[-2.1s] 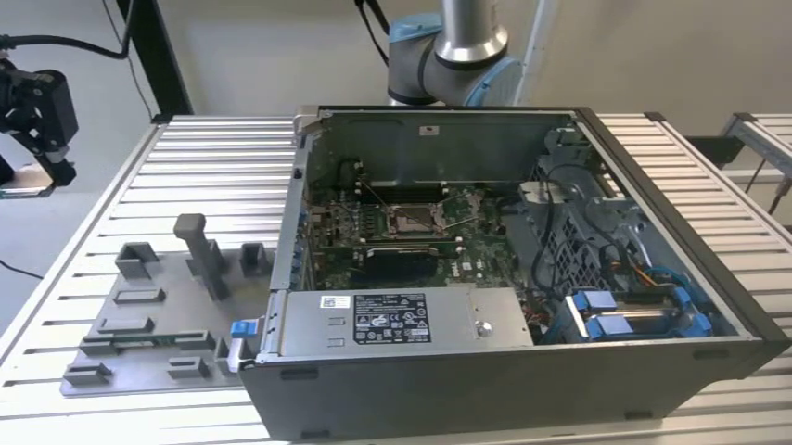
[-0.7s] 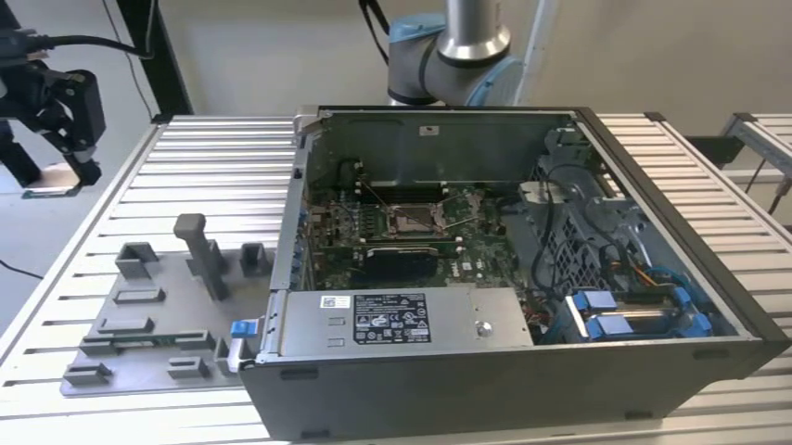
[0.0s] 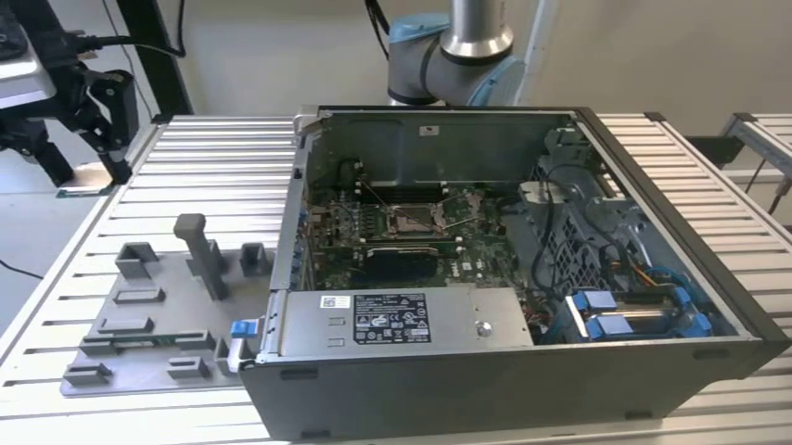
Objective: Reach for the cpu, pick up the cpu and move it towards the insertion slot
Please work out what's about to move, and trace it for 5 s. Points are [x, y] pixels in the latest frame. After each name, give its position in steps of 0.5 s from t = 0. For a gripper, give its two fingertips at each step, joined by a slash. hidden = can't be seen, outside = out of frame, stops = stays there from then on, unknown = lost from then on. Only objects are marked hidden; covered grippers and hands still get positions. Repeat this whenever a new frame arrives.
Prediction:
square metallic CPU chip: [88, 180] [113, 180] [139, 179] [163, 178] [189, 177] [213, 176] [239, 175] [265, 174] [289, 174] [313, 173] [336, 172]
gripper: [98, 178]/[98, 178] [123, 178]/[123, 178] [149, 178]/[149, 178] [174, 179]/[174, 179] [198, 179]/[198, 179] [223, 179]/[223, 179] [247, 180]/[247, 180] [270, 180]/[270, 180] [295, 180]/[295, 180] [318, 181]/[318, 181] [341, 181]/[341, 181]

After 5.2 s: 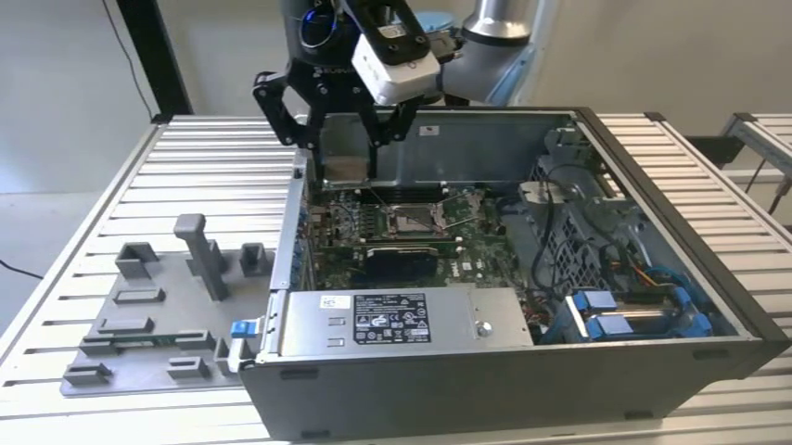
square metallic CPU chip: [345, 172] [369, 171] [393, 170] [416, 169] [426, 169] [436, 168] [433, 164] [431, 160] [430, 155] [428, 148] [427, 142]
gripper: [350, 181]/[350, 181] [372, 181]/[372, 181] [394, 181]/[394, 181] [416, 181]/[416, 181] [434, 182]/[434, 182] [435, 181]/[435, 181] [433, 177]/[433, 177] [432, 171]/[432, 171] [430, 165]/[430, 165] [429, 159]/[429, 159] [427, 152]/[427, 152]

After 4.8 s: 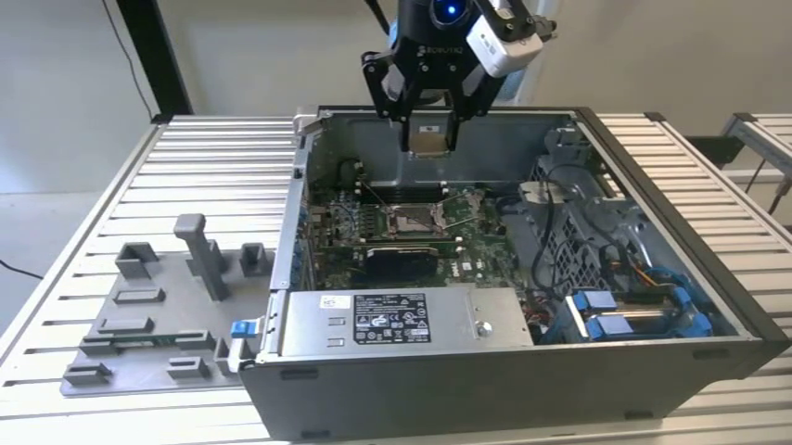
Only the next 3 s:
square metallic CPU chip: [428, 145] [426, 138] [425, 133] [424, 127] [426, 123] [427, 118] [428, 115]
gripper: [427, 155]/[427, 155] [426, 149]/[426, 149] [424, 143]/[424, 143] [424, 137]/[424, 137] [424, 130]/[424, 130] [426, 126]/[426, 126] [427, 122]/[427, 122]

